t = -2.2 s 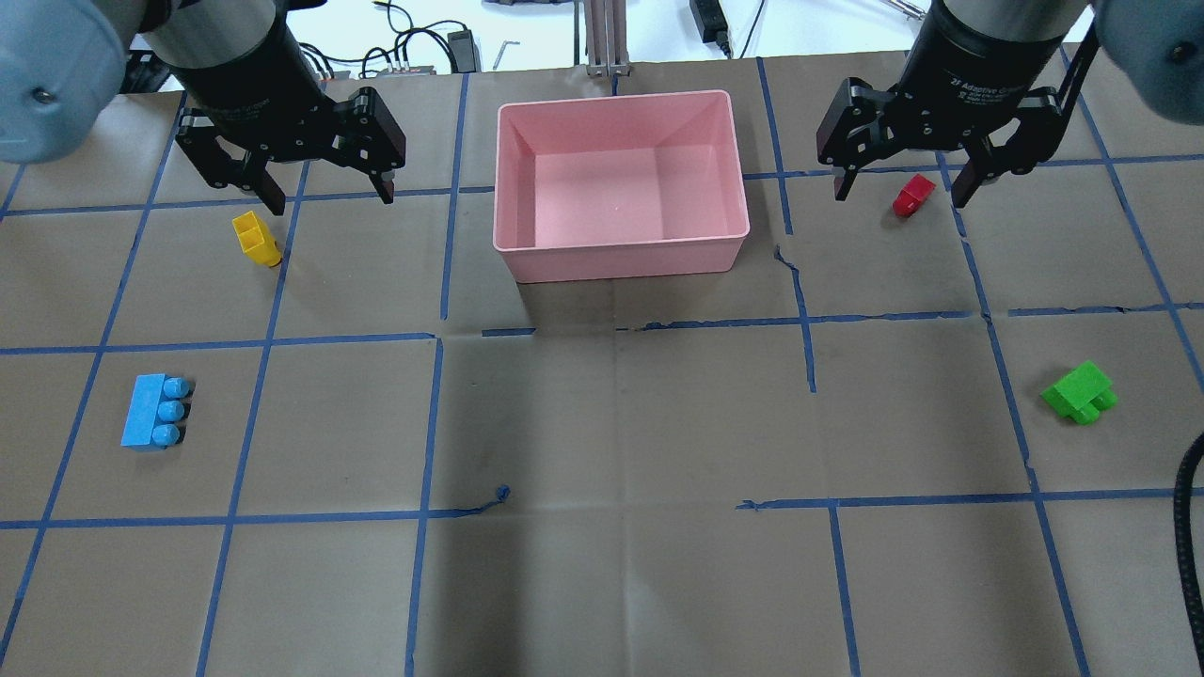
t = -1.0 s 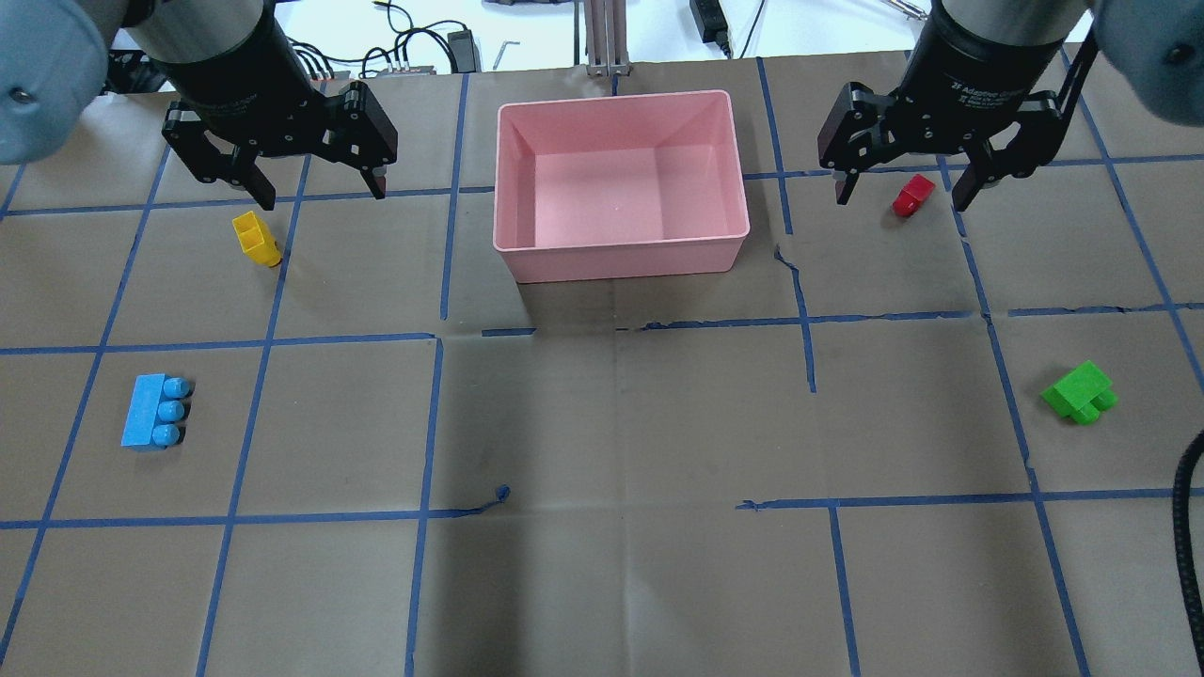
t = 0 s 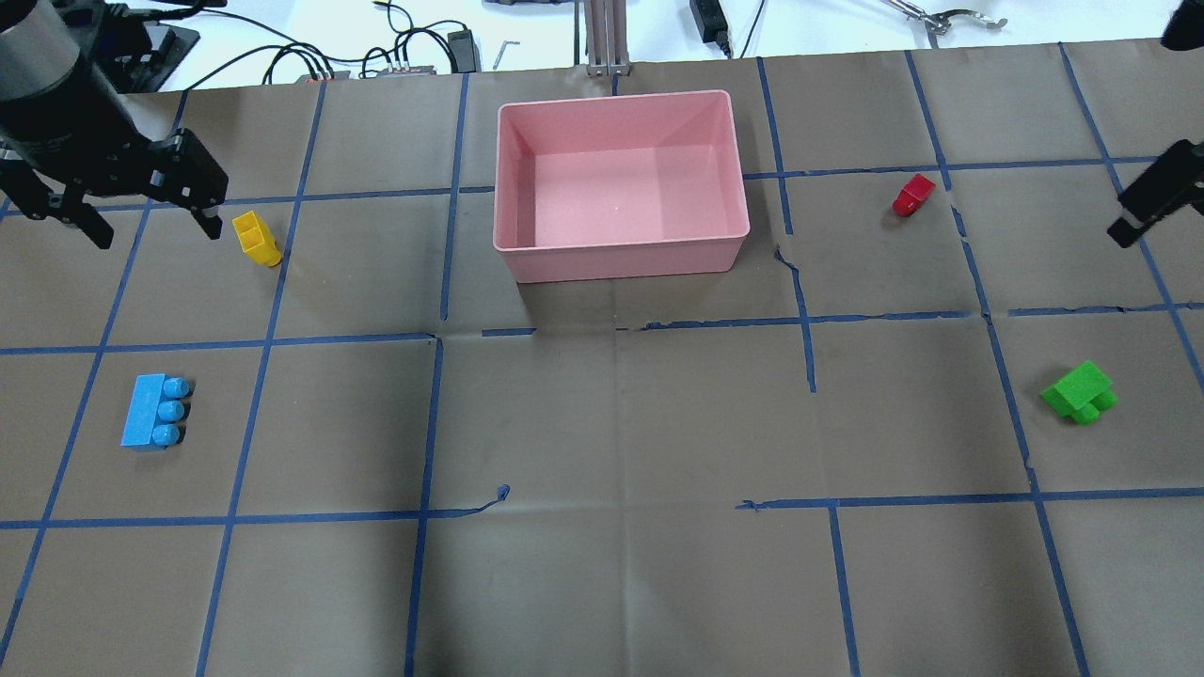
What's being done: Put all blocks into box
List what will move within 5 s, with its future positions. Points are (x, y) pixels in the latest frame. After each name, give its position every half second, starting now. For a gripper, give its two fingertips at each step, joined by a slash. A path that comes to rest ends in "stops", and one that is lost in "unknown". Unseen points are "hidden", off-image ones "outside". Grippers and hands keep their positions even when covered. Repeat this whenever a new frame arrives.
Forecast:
blue block: (156, 412) (156, 412) (156, 412) (156, 412) (156, 412) (152, 413) (145, 411) (140, 403) (136, 326) (250, 246) (411, 174)
green block: (1080, 393) (1080, 393) (1080, 393) (1080, 393) (1080, 393) (1080, 393) (1080, 393) (1080, 393) (1077, 393) (1094, 361) (1119, 317)
robot's left gripper: (110, 249)/(209, 240) (115, 300)/(200, 292) (123, 351)/(198, 349) (118, 376)/(186, 381) (125, 386)/(189, 393) (130, 399)/(189, 404) (138, 401)/(180, 405) (135, 386)/(177, 390) (131, 318)/(174, 320) (219, 224)/(265, 219) (394, 174)/(437, 160)
robot's right gripper: (1135, 245)/outside outside (1144, 323)/(1202, 296) (1079, 381)/(1132, 350) (1064, 393)/(1112, 357) (1057, 398)/(1103, 362) (1056, 400)/(1101, 363) (1065, 413)/(1109, 377) (1065, 415)/(1100, 386) (1074, 401)/(1107, 375) (1099, 336)/(1141, 312)

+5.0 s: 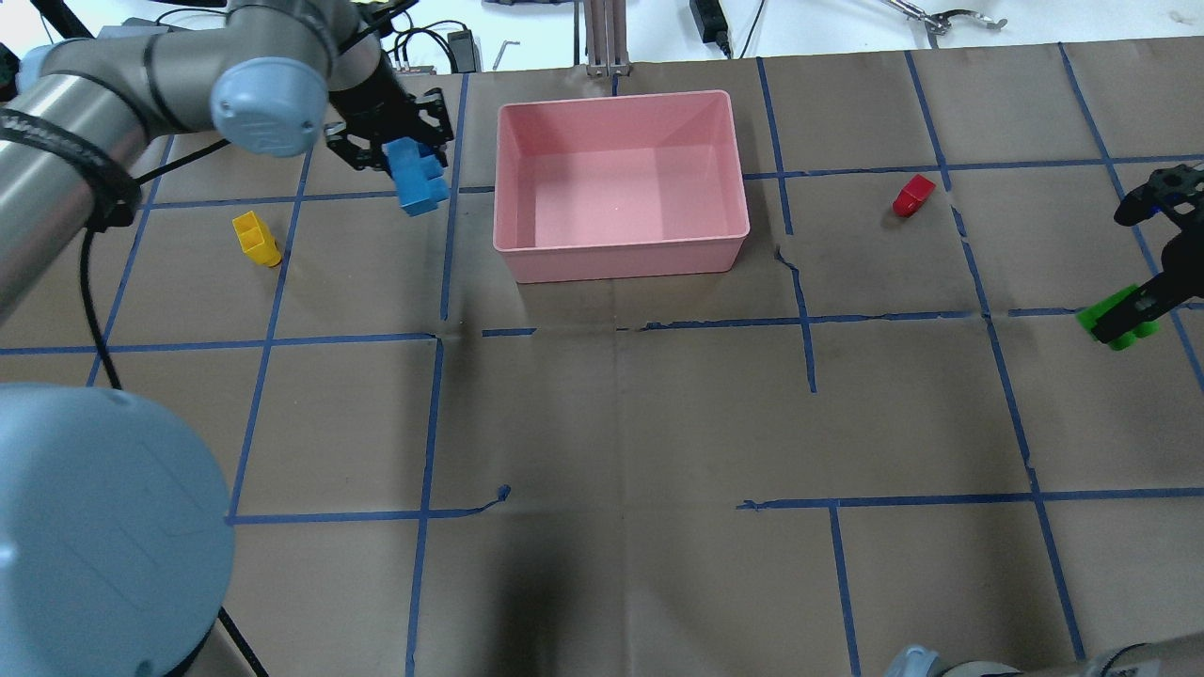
blue block: (414, 173) (521, 161) (567, 179) (557, 207) stops
green block: (1119, 316) (1100, 257) (1026, 210) (902, 197) (827, 152) (726, 131) (655, 173) (643, 192) stops
yellow block: (256, 237) (256, 237) (256, 237) (256, 237) (256, 237) (256, 237) (256, 237) (256, 237) (248, 242) (282, 221) (336, 189)
robot's left gripper: (397, 174)/(440, 159) (520, 159)/(558, 140) (542, 171)/(593, 143) (515, 150)/(573, 117) (382, 159)/(444, 130) (255, 215)/(318, 189) (215, 235)/(276, 211) (216, 244)/(272, 225) (231, 248)/(269, 236) (248, 235)/(270, 228) (331, 193)/(354, 185)
robot's right gripper: (1099, 335)/(1141, 311) (1077, 252)/(1129, 238) (963, 214)/(1024, 208) (861, 206)/(923, 207) (793, 151)/(851, 152) (685, 128)/(738, 127) (635, 155)/(684, 153) (628, 134)/(694, 131) (703, 108)/(776, 105) (853, 102)/(929, 102) (940, 96)/(1018, 113)

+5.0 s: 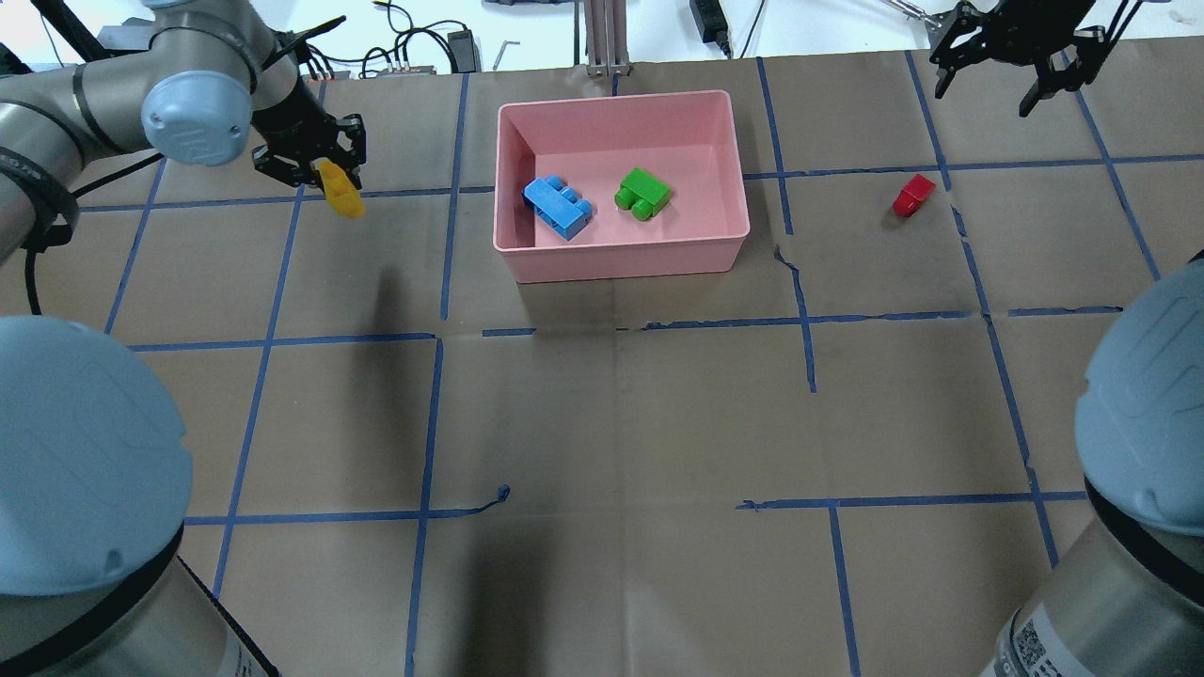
yellow block: (337, 188) (460, 174) (557, 168) (584, 186) (608, 209) stops
red block: (912, 196) (912, 196) (912, 196) (912, 196) (912, 193) (912, 178) (914, 159) (870, 129) (808, 109) (723, 135) (653, 181)
robot's left gripper: (333, 193)/(357, 184) (456, 161)/(480, 150) (552, 175)/(573, 163) (564, 187)/(600, 168) (537, 172)/(600, 142) (447, 141)/(523, 108) (284, 158)/(380, 128) (245, 224)/(344, 203) stops
robot's right gripper: (941, 96)/(1017, 114) (924, 112)/(987, 144) (893, 162)/(947, 196) (886, 183)/(937, 216) (889, 188)/(929, 215) (894, 190)/(914, 204) (901, 160)/(921, 173) (881, 112)/(906, 125) (749, 122)/(776, 132) (659, 154)/(684, 161) (638, 154)/(686, 165)

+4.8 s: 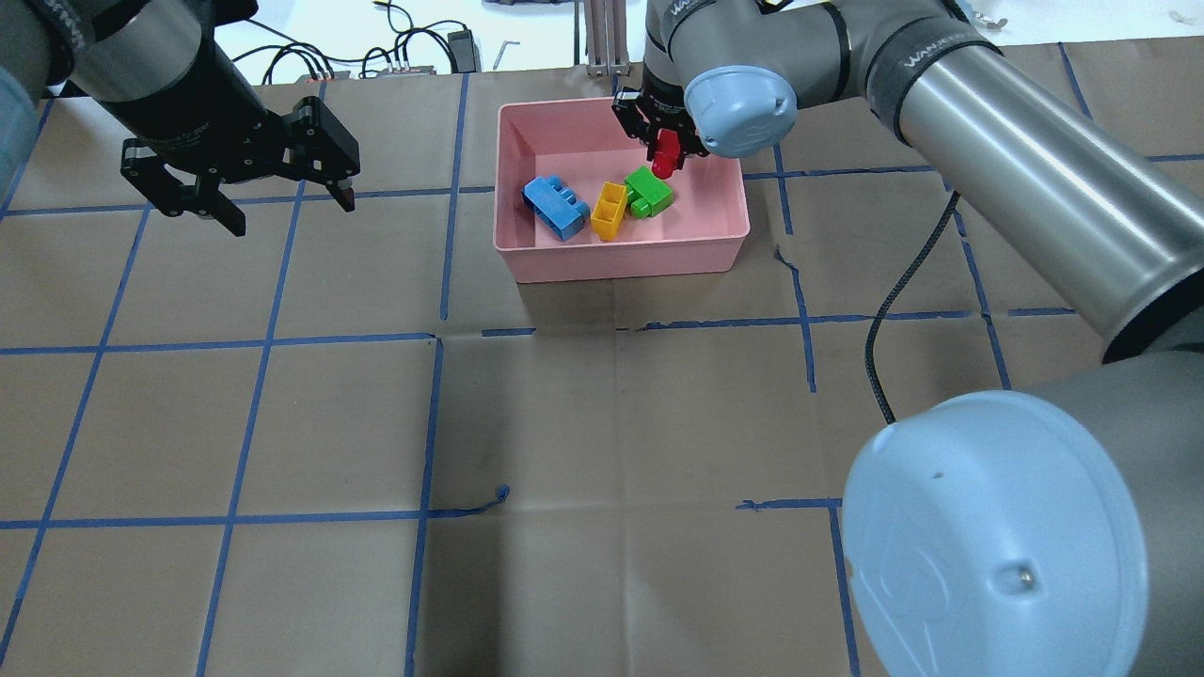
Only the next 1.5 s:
red block: (666, 152) (638, 220) (636, 239) (636, 239)
robot's right gripper: (646, 158)/(679, 166) (633, 155)/(698, 171) (656, 167)/(723, 184) (755, 159)/(839, 167)

